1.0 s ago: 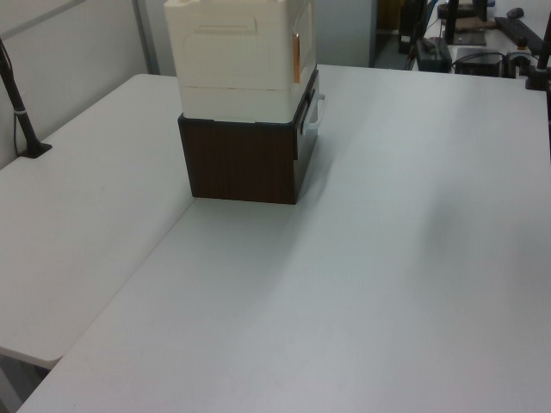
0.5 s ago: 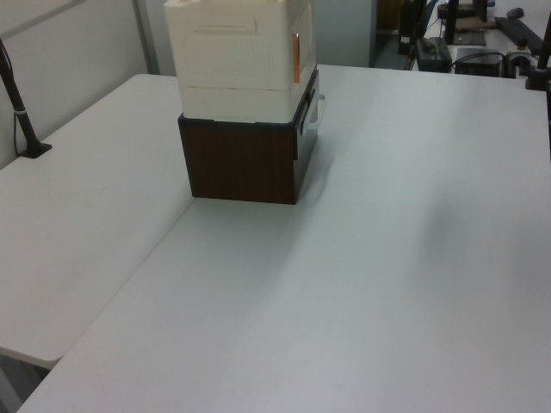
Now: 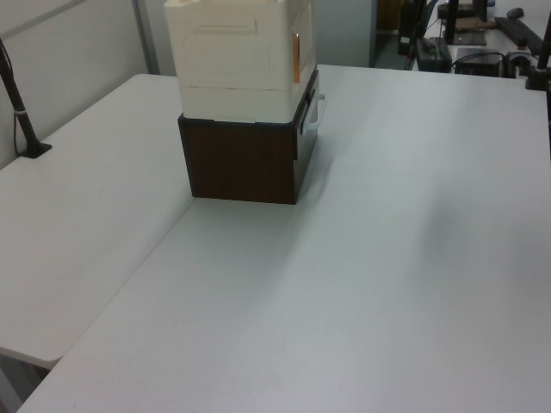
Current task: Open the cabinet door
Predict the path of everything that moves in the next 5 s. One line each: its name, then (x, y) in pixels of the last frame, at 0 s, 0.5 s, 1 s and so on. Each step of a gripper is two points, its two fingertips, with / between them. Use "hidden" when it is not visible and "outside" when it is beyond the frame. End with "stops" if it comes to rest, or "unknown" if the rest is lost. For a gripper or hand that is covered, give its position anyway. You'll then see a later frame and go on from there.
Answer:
gripper: (412, 41)/(404, 54) (400, 35)/(393, 49) (352, 37)/(347, 46) (329, 24)/(325, 29) (317, 30)/(312, 35) (309, 33)/(304, 38) (306, 34)/(302, 40) (300, 39)/(298, 41) stops

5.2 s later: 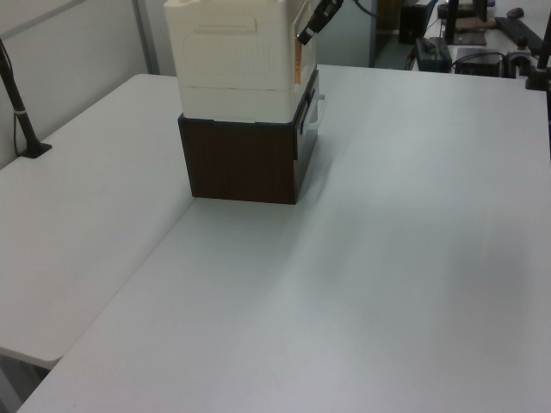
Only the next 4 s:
cream cabinet door with copper handle: (304, 42) (307, 43) (316, 43) (331, 40) (347, 33) (361, 23) (364, 18) stops
gripper: (304, 39)/(302, 41) (312, 41)/(312, 43) (328, 39)/(327, 41) (356, 34)/(356, 36) (391, 24)/(388, 34) (423, 4)/(414, 17) outside outside outside/(421, 7)

